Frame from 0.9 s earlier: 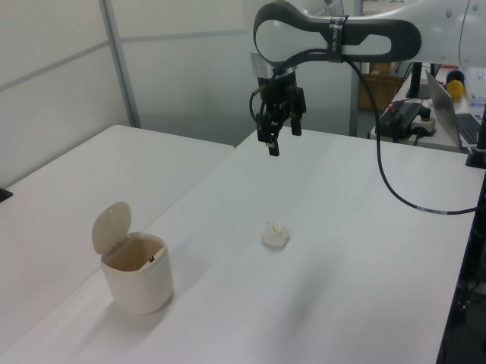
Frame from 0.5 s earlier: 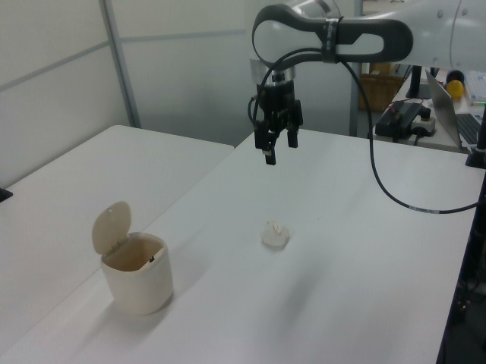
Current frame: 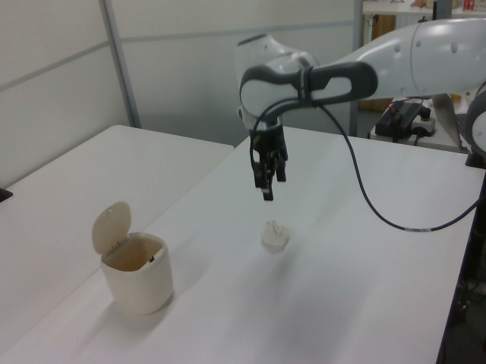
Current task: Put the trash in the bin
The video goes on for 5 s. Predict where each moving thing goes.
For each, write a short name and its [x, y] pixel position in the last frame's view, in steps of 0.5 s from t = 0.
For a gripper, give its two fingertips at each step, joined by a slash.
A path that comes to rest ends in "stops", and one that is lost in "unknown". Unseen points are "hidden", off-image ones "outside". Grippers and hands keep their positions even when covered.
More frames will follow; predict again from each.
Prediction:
crumpled white paper: [275, 234] [275, 233] [266, 223] [220, 202] [156, 222] hidden hidden hidden hidden hidden hidden
gripper: [282, 182]/[269, 199] [279, 222]/[271, 239] [274, 223]/[272, 228] [227, 200]/[225, 202] [148, 236]/[145, 238] [147, 236]/[131, 244] [193, 204]/[167, 216] [279, 157]/[256, 175] [295, 145]/[272, 163] stops

